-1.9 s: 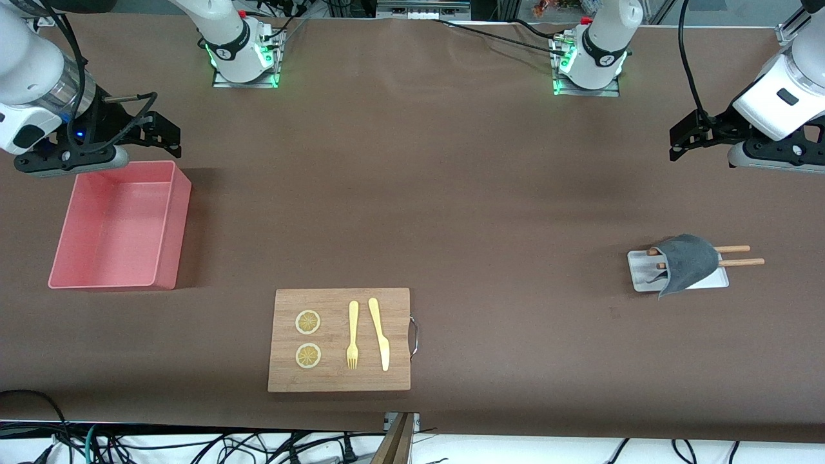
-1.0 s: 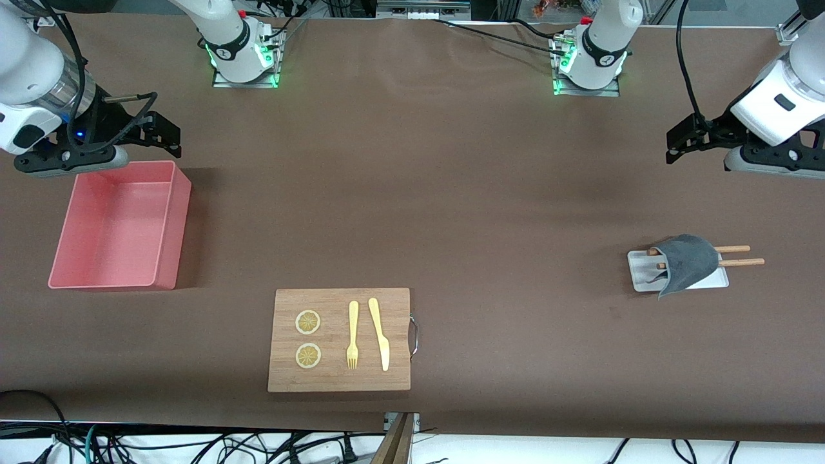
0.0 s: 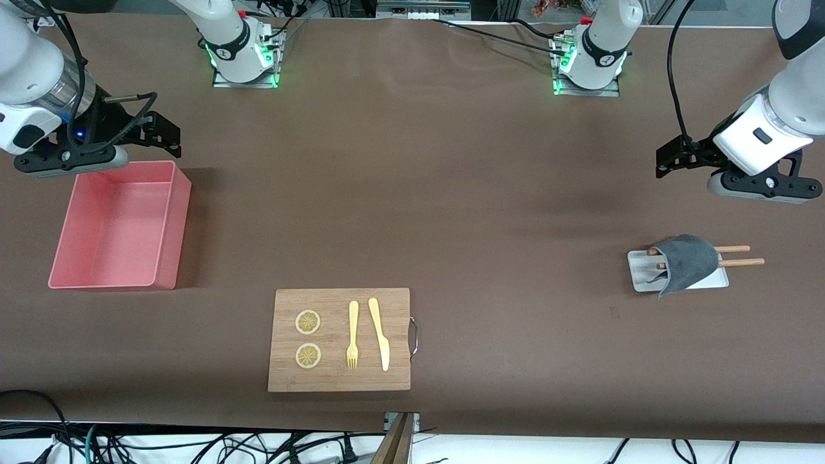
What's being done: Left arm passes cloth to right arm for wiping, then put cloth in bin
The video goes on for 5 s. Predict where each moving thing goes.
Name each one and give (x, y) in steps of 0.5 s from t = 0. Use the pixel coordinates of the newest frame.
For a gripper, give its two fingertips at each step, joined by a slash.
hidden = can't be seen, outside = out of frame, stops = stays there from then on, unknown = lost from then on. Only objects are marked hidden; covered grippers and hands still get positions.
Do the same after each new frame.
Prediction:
grey and pink cloth: (685, 263) (685, 263) (685, 263) hidden hidden hidden hidden hidden hidden hidden (615, 272)
robot's left gripper: (659, 173)/(710, 179) (646, 202)/(692, 207) (648, 275)/(691, 278) (628, 280)/(670, 291) (626, 276)/(665, 289) (640, 273)/(678, 290) (646, 273)/(671, 286) (661, 280)/(665, 282) (659, 281)/(660, 282) (660, 290)/(661, 290) (643, 272)/(644, 273)

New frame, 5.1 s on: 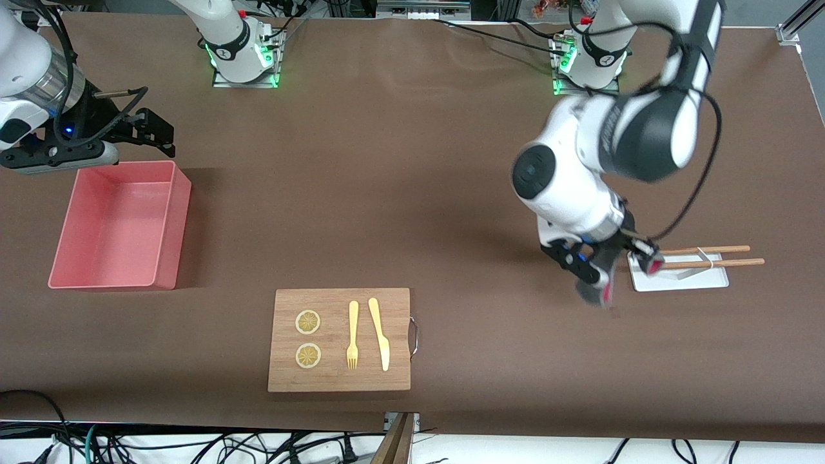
grey and pink cloth: (615, 272) (525, 204) hidden hidden (458, 237) (471, 245) (456, 236) (437, 223) (422, 213) (417, 210) (412, 208)
robot's left gripper: (640, 248)/(641, 248) (554, 186)/(555, 187) (510, 213)/(511, 213) (474, 214)/(477, 215) (461, 216)/(462, 216) (481, 233)/(482, 234) (455, 222)/(456, 222) (418, 196)/(419, 196) stops
robot's right gripper: (120, 160)/(171, 154) (150, 151)/(199, 134) (204, 182)/(232, 145) (268, 214)/(285, 177) (353, 217)/(361, 179) (391, 212)/(396, 175) (395, 231)/(405, 195) (407, 234)/(418, 198) (419, 226)/(430, 192) (425, 217)/(428, 210) (411, 218)/(412, 217)

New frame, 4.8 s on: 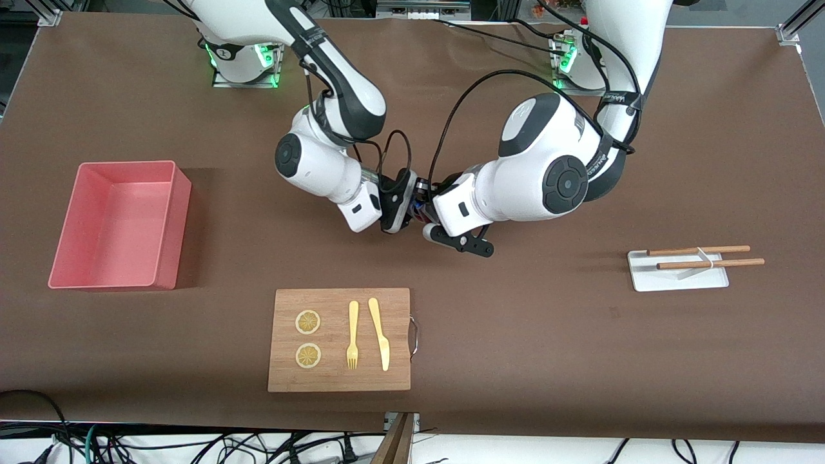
grey and pink cloth: (415, 208) (407, 208) (392, 209) (345, 215) (298, 222) (266, 229) (249, 238) (306, 244) (355, 241) (345, 242) (293, 245)
robot's left gripper: (420, 198)/(421, 198) (422, 199)/(423, 199) (417, 197)/(427, 201) (417, 192)/(453, 205) (501, 183)/(545, 195) (632, 209)/(683, 208) (673, 233)/(725, 235) (686, 190)/(736, 191) (671, 186)/(721, 190) stops
robot's right gripper: (420, 217)/(421, 215) (404, 219)/(405, 217) (390, 219)/(390, 217) (354, 211)/(354, 209) (279, 209)/(279, 207) (205, 212)/(206, 210) (238, 229)/(239, 228) (292, 241)/(294, 240) (362, 226)/(364, 225) (346, 233)/(347, 232) (284, 241)/(285, 239)

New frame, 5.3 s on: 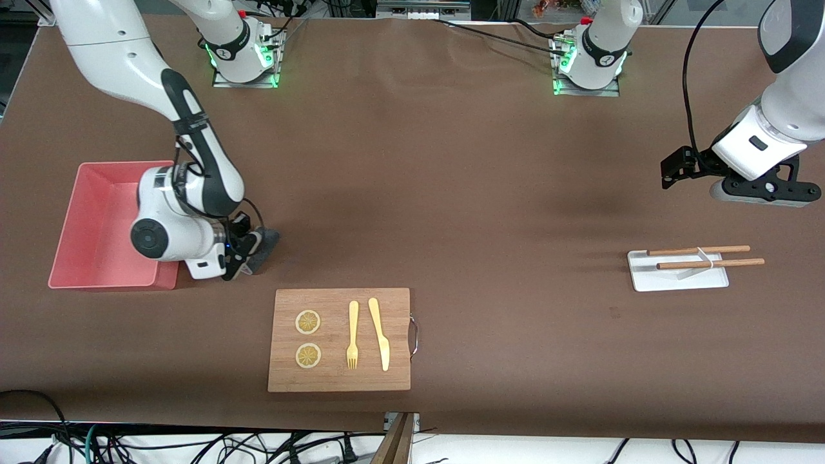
grey and pink cloth: (258, 247) (236, 241) (201, 225) (139, 209) (126, 211) (138, 223) (147, 232) stops
robot's right gripper: (246, 236)/(247, 234) (221, 228)/(222, 226) (175, 201)/(176, 200) (98, 178)/(99, 176) (112, 196)/(116, 192) (91, 208)/(116, 186) (85, 186)/(126, 166) (91, 148)/(140, 137) (89, 127)/(140, 120) (98, 127)/(150, 119) (96, 128)/(148, 120)

